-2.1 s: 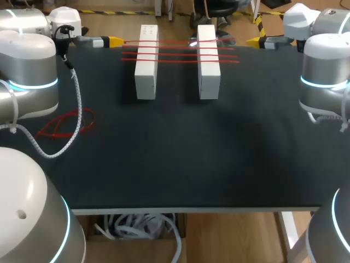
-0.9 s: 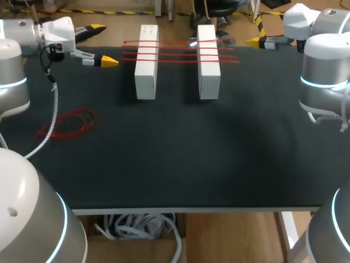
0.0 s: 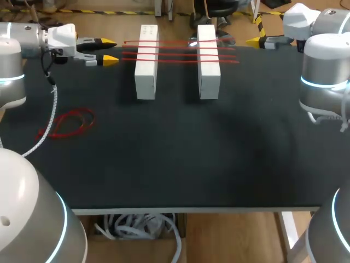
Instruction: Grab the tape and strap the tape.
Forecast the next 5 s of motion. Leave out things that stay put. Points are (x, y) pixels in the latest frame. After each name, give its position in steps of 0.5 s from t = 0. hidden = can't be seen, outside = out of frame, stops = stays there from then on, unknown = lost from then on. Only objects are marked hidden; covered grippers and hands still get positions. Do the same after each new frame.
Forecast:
robot's left gripper: (114, 51) (115, 55) (116, 57) (118, 58) (119, 59) stops

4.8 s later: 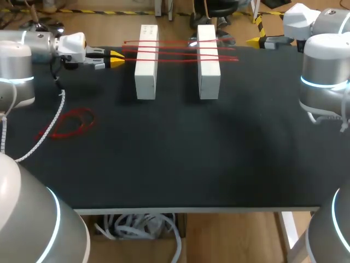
red cable tie: (180, 61) (180, 63) (182, 63) (179, 68) (178, 68) (178, 65) (179, 64) (182, 64) (182, 60) (183, 53) (183, 48)
robot's left gripper: (121, 59) (121, 59) (123, 55) (122, 54) (122, 49) (122, 49) (122, 49) (124, 50) (122, 48) (119, 42) (115, 39)

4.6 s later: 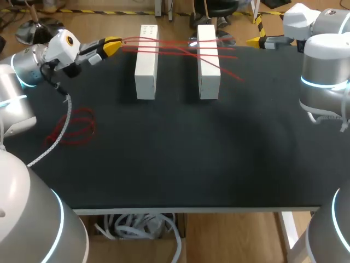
robot's right gripper: (265, 29) (265, 29) (265, 29) (265, 29) (267, 28) (277, 37) (276, 48) (271, 61) (260, 70) (246, 75) (234, 72)

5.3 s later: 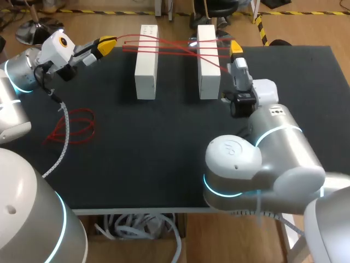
red cable tie: (183, 48) (183, 48) (183, 48) (183, 48) (183, 48) (183, 48) (183, 47) (184, 47) (185, 44) (187, 42) (188, 40)
robot's right gripper: (228, 69) (222, 65) (224, 65) (226, 65) (227, 58) (229, 52) (233, 48) (236, 48) (239, 48) (236, 48) (233, 48)

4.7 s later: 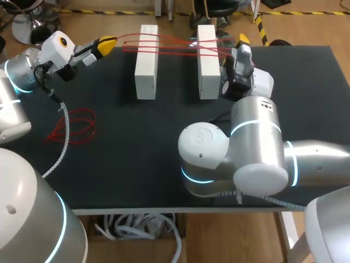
red cable tie: (187, 42) (188, 39) (187, 37) (187, 35) (187, 33) (187, 31) (185, 35) (190, 30) (187, 44) (185, 56) (185, 56)
robot's left gripper: (114, 41) (114, 41) (114, 41) (114, 41) (115, 43) (116, 34) (110, 33) (118, 30) (120, 31) stops

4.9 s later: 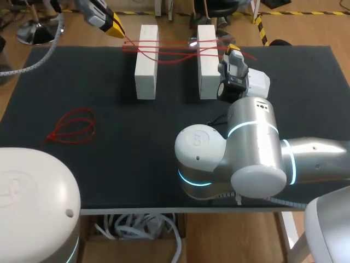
red cable tie: (185, 56) (185, 58) (184, 60) (184, 60) (185, 58) (185, 55) (187, 53) (188, 51) (183, 53) (176, 51) (172, 48)
robot's right gripper: (230, 50) (230, 50) (226, 50) (223, 43) (223, 31) (219, 28) (216, 26) (218, 24) (210, 25) (201, 17) (194, 10)

